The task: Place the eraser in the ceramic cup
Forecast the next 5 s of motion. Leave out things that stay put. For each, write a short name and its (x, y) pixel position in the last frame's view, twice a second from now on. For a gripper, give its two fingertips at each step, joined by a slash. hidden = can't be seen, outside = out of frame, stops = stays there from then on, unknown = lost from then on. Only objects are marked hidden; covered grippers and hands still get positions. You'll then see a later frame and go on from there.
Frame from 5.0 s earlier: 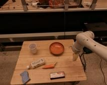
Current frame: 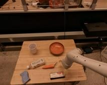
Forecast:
robot's right gripper: (63, 74)/(59, 62) (63, 75)/(58, 63) (62, 76)/(57, 64) (62, 76)/(57, 65) (61, 77)/(56, 65) (60, 77)/(56, 65) (60, 77)/(56, 65) (59, 77)/(55, 65) (59, 76)/(55, 64) (59, 77)/(55, 65) (59, 78)/(55, 66)

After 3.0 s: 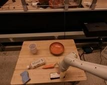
white and black eraser: (57, 75) (57, 75) (57, 75) (57, 75) (57, 75) (57, 75) (57, 73) (56, 71) (55, 69) (55, 68) (54, 66)
robot's right gripper: (60, 77)/(56, 65) (59, 77)/(55, 65) (59, 76)/(55, 64) (59, 77)/(55, 65) (59, 78)/(55, 66) (61, 79)/(57, 67) (60, 77)/(58, 70) (59, 74)/(59, 73) (59, 73)/(59, 72) (59, 72)/(59, 71) (59, 70)/(59, 69)

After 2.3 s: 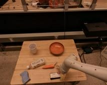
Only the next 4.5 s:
white and black eraser: (57, 75) (57, 74) (56, 72) (56, 70) (55, 68) (54, 67) (54, 65) (53, 63) (53, 61) (52, 60)
robot's right gripper: (60, 79)/(56, 67) (61, 78)/(58, 68) (59, 75)/(58, 72) (59, 73)/(59, 72) (59, 72)/(59, 71) (59, 71)/(59, 70) (59, 69)/(59, 69) (58, 66)/(58, 66) (56, 62)/(56, 62) (54, 58)/(54, 57)

